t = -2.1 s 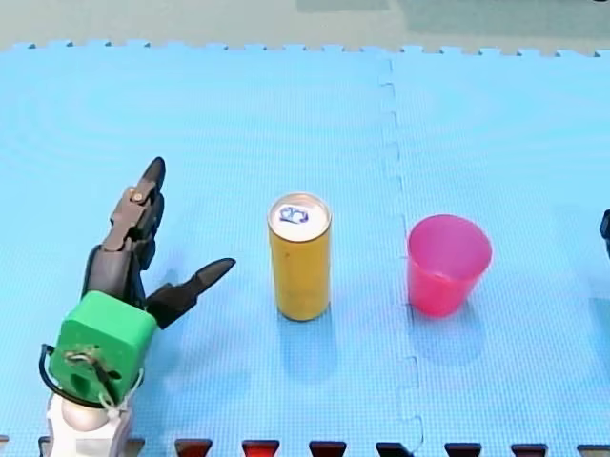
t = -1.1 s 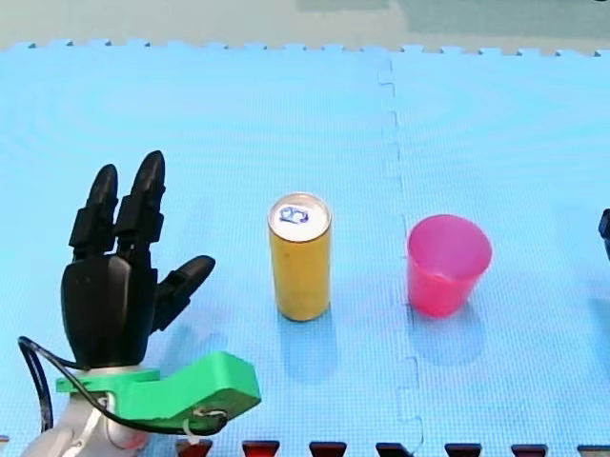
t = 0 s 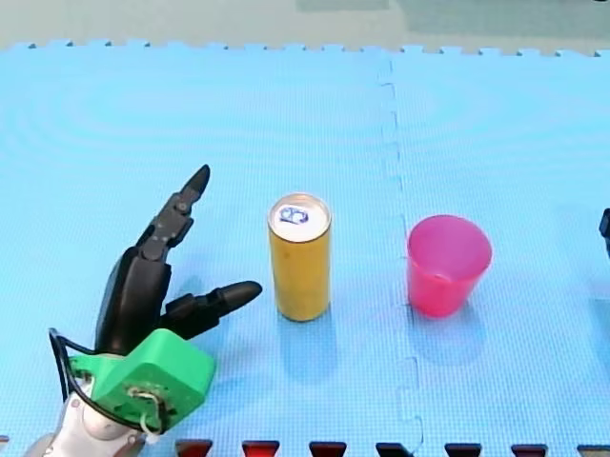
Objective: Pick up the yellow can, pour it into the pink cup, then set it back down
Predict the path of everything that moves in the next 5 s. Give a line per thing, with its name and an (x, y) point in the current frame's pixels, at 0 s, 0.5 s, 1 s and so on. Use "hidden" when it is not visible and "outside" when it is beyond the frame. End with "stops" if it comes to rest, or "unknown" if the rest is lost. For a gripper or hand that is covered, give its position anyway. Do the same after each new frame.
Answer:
robot's left hand: (222, 235) (240, 247) (250, 251) (267, 253) (276, 256) (297, 251) (320, 245) (320, 237) (314, 229) (286, 233) (290, 235)

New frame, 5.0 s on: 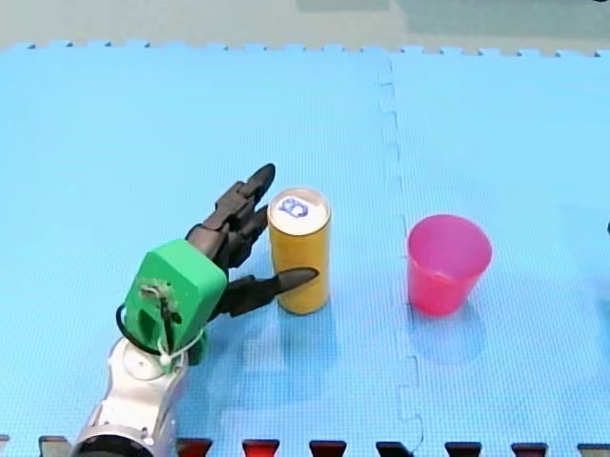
yellow can: (300, 250) (300, 250) (302, 249) (304, 247) (301, 243) (297, 222) (309, 170) (330, 125) (367, 114) (394, 116) (391, 120)
robot's left hand: (290, 235) (302, 238) (313, 238) (329, 245) (325, 237) (316, 223) (328, 163) (346, 134) (379, 118) (401, 122) (397, 129)
robot's right hand: outside outside outside outside outside outside (608, 230) (606, 229) (602, 229) (596, 229) (596, 231)

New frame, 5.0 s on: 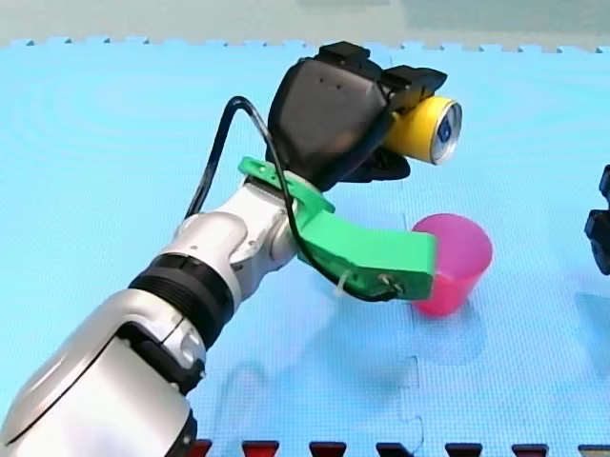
yellow can: (391, 120) (376, 113) (374, 114) (375, 114) (378, 112) (380, 114) (375, 114) (362, 110) (339, 122) (304, 149) (270, 176)
robot's left hand: (395, 129) (382, 130) (381, 132) (382, 133) (385, 130) (385, 132) (385, 134) (376, 125) (357, 129) (362, 164) (294, 168)

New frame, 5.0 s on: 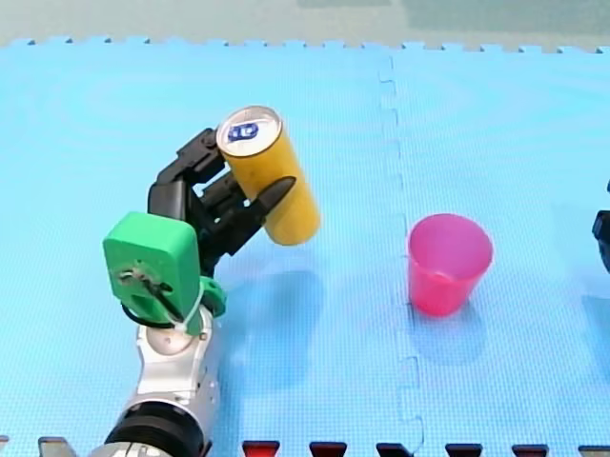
yellow can: (270, 176) (258, 215) (264, 231) (278, 246) (282, 249) (292, 249) (285, 248) stops
robot's left hand: (294, 168) (268, 203) (285, 229) (303, 240) (306, 242) (300, 254) (290, 250) (290, 232) (255, 234) (218, 248) (213, 251)
robot's right hand: (603, 232) outside outside outside outside outside outside stops

